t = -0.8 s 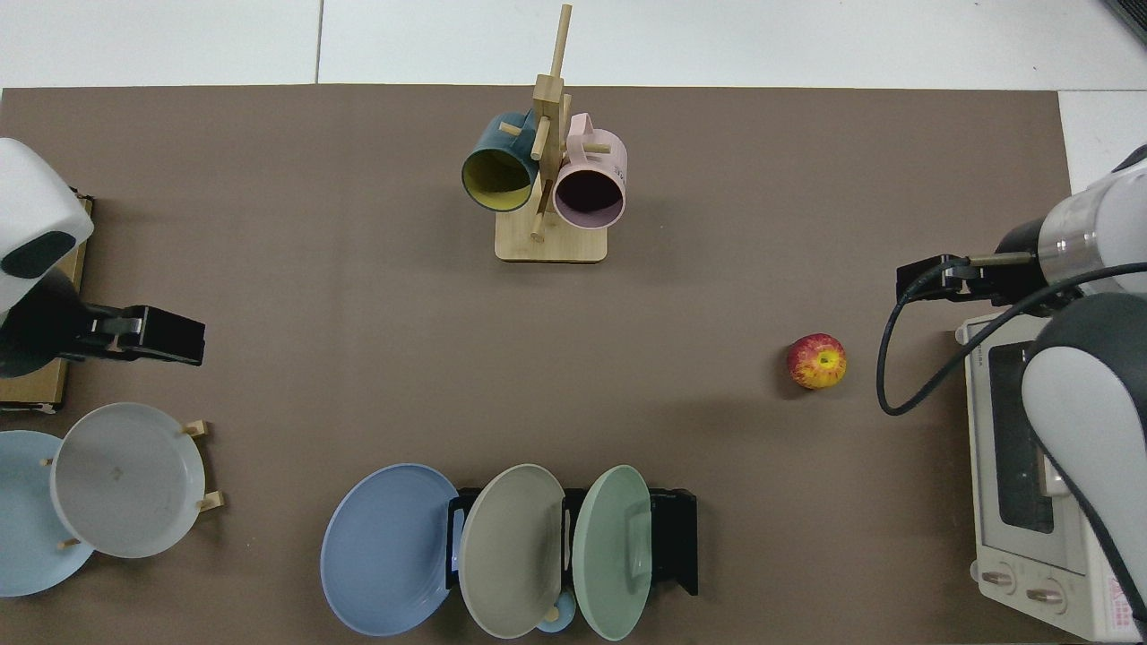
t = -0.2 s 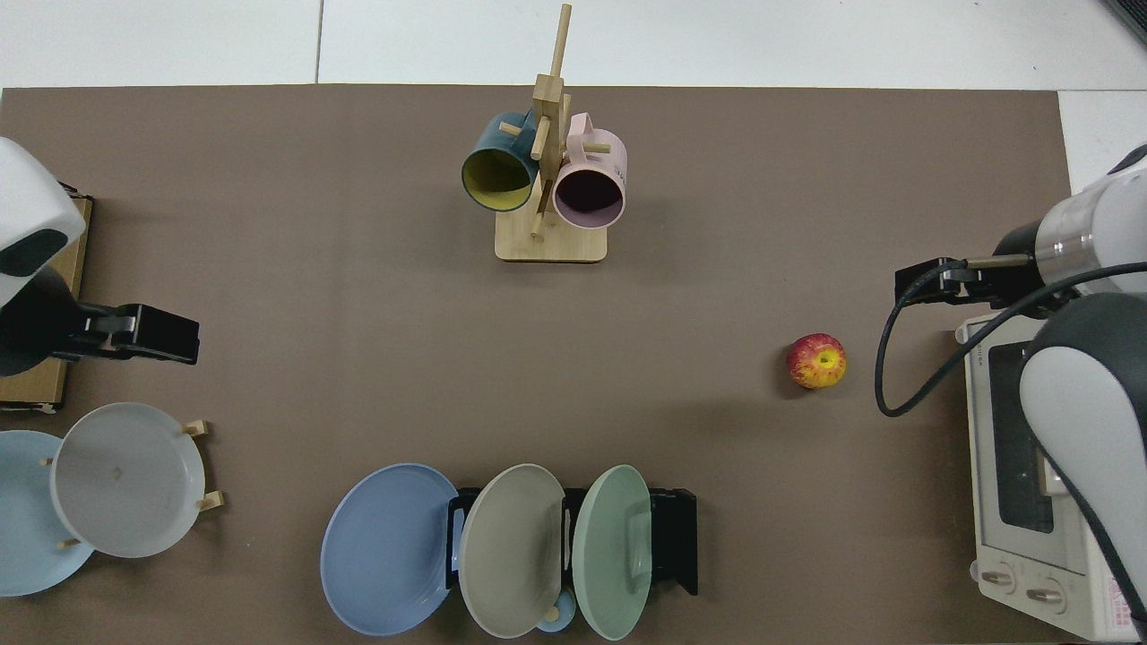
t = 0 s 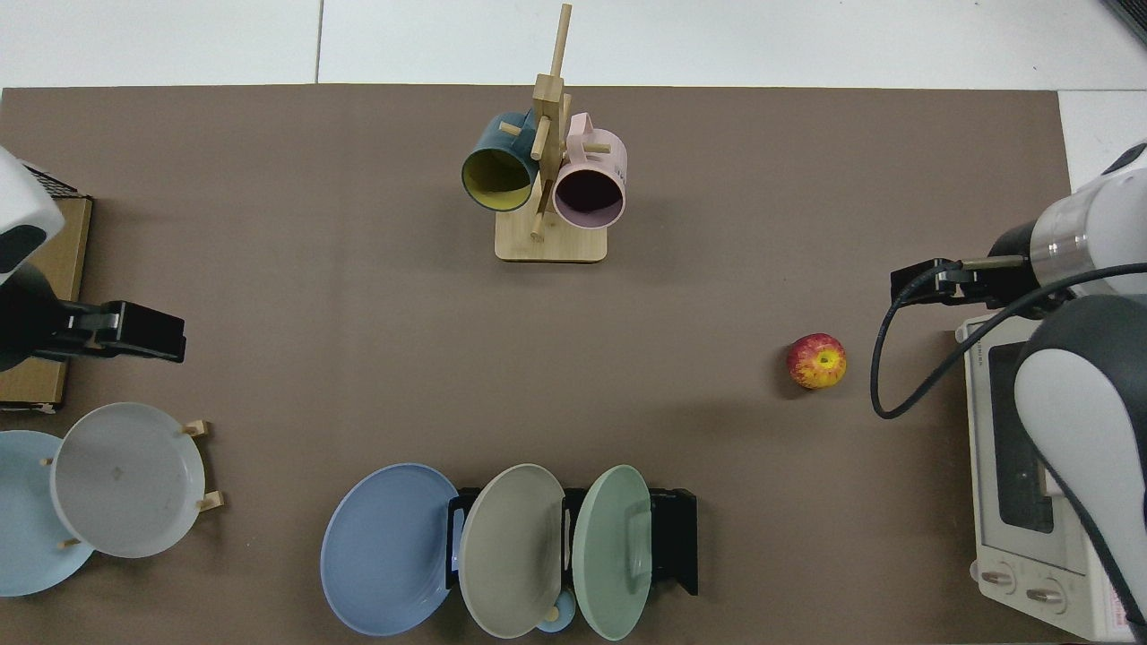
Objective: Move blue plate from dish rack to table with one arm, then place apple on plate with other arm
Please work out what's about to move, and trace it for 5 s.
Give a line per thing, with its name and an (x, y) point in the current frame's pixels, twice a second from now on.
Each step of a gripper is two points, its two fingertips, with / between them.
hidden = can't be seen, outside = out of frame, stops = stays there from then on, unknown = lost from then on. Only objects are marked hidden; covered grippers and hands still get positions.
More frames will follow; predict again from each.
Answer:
blue plate: (389, 548) (389, 548) (389, 548) (389, 548) (389, 548) (389, 548) (394, 547) (364, 538) (367, 450) (458, 394) (545, 352)
red-yellow apple: (817, 362) (817, 362) (817, 362) (817, 362) (817, 362) (817, 362) (817, 362) (817, 362) (824, 355) (856, 334) (885, 315)
left gripper: (183, 324)/(181, 357) (174, 323)/(172, 355) (243, 391)/(241, 419) (307, 448)/(305, 473) (373, 484)/(369, 508) (380, 513)/(376, 537) (373, 516)/(370, 534) (352, 509)/(349, 529) (328, 423)/(326, 442) (412, 371)/(411, 390) (496, 332)/(496, 352)
right gripper: (894, 276)/(896, 303) (891, 276)/(893, 303) (890, 277)/(892, 304) (889, 278)/(891, 305) (883, 284)/(885, 312) (807, 325)/(813, 358) (806, 335)/(814, 381) (808, 337)/(815, 385) (815, 330)/(822, 378) (845, 308)/(854, 358) (873, 288)/(882, 340)

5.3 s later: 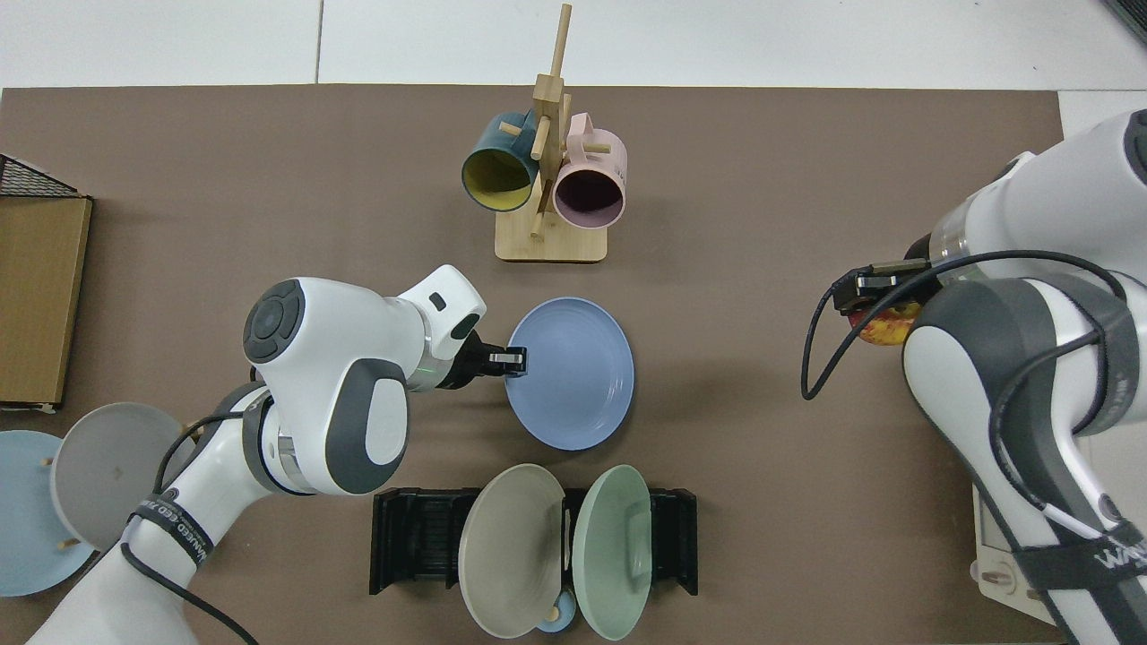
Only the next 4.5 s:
blue plate: (570, 373) (590, 389) stops
red-yellow apple: (885, 315) (866, 321) (733, 345) (623, 378) (588, 384) stops
left gripper: (525, 353)/(525, 371) (513, 365)/(513, 385) (343, 315)/(339, 341) (275, 305)/(269, 335) (252, 304)/(246, 334) (237, 299)/(232, 332) stops
right gripper: (873, 288)/(882, 340) (853, 294)/(862, 346) (727, 318)/(727, 371) (621, 349)/(617, 403) (590, 358)/(583, 410) (593, 364)/(584, 415) (578, 329)/(572, 369) (721, 276)/(723, 300) (870, 258)/(874, 282) (898, 265)/(901, 288)

